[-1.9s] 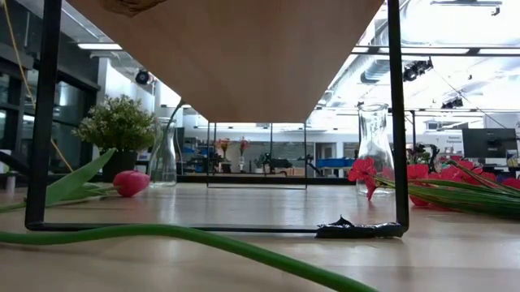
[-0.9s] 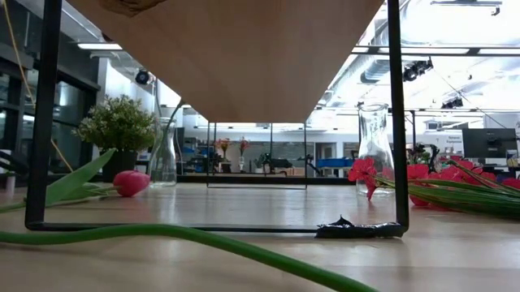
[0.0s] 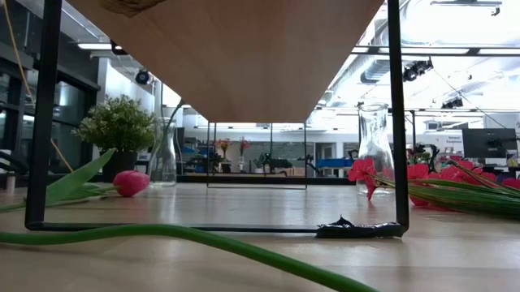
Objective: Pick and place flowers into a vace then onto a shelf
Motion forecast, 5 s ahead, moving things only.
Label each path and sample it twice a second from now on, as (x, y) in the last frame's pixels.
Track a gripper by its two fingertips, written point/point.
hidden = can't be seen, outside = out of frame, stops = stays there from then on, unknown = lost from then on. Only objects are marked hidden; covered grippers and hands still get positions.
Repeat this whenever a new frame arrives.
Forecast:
tulip with green leafy stem: (159, 84) (159, 88) (159, 89) (159, 92) (159, 99) (158, 109) (158, 115) stops
robot's left gripper: (164, 53)/(167, 53) (165, 55)/(168, 55) (162, 57)/(170, 58) (163, 61)/(170, 61) (162, 63)/(172, 63) (158, 62)/(175, 62) (159, 43)/(179, 43) (170, 5)/(190, 6) outside outside outside

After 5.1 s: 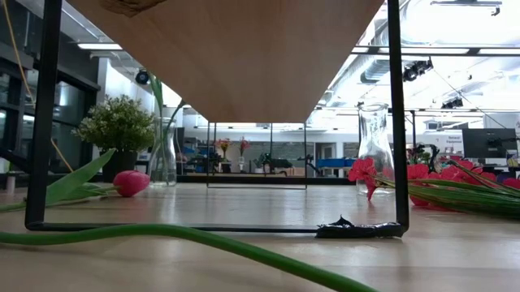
light pink tulip: hidden hidden hidden hidden hidden (3, 180) (19, 138) (45, 69) (61, 27) hidden (162, 69)
robot's left gripper: outside outside outside outside outside outside outside (77, 35)/(81, 34) outside outside outside

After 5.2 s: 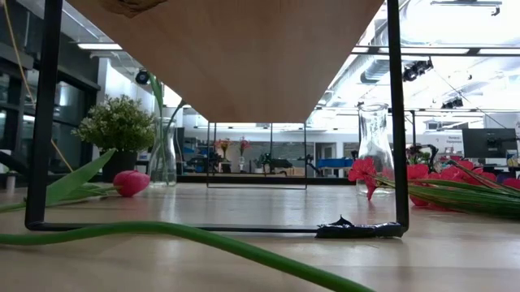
light pink tulip: (162, 69) (167, 77) (167, 84) (167, 88) (167, 91) (167, 98) (167, 109) stops
robot's left gripper: outside (171, 15)/(173, 15) (171, 28)/(173, 28) (172, 35)/(174, 36) (169, 36)/(178, 37) (169, 42)/(179, 43) (166, 42)/(186, 44) outside outside outside (9, 84)/(72, 71)

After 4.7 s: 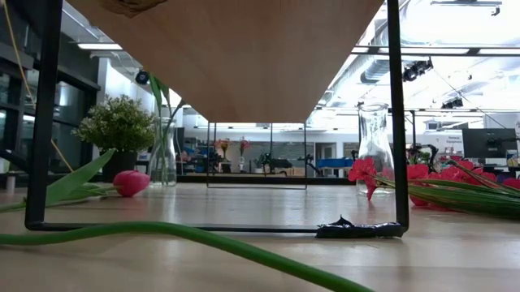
robot's left gripper: (54, 33)/(104, 15) outside/(28, 78) outside outside outside outside/(23, 73) (50, 111)/(100, 101) (58, 135)/(108, 133) (13, 165)/(76, 157) (32, 160)/(89, 142) (40, 164)/(94, 143)

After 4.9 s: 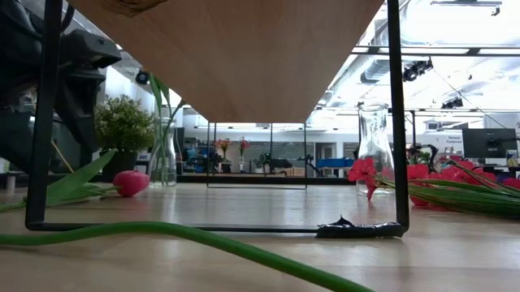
dark pink tulip: (83, 187) (83, 187) (83, 187) (83, 187) (83, 187) (83, 187) (67, 190) (66, 188) (75, 180) (86, 152) (97, 125)
robot's left gripper: (45, 159)/(99, 136) (29, 189)/(88, 177) (25, 192)/(85, 184) (20, 193)/(79, 186) (21, 193)/(80, 186) (24, 193)/(83, 185) (27, 192)/(72, 187) (41, 189)/(58, 188) (91, 172)/(98, 170) (104, 150)/(108, 149) (120, 105)/(123, 104)

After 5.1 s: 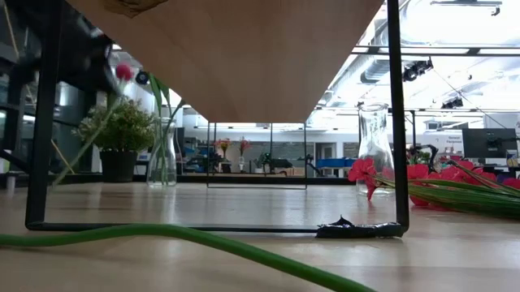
dark pink tulip: (99, 120) (133, 59) (153, 40) (158, 37) hidden hidden (176, 53) (175, 69) (175, 78) (175, 84) (175, 88)
robot's left gripper: (123, 86)/(126, 85) outside outside outside outside outside/(202, 0) (198, 5)/(200, 5) (193, 20)/(195, 20) (188, 26)/(190, 26) (183, 18)/(186, 18) (178, 26)/(180, 26)

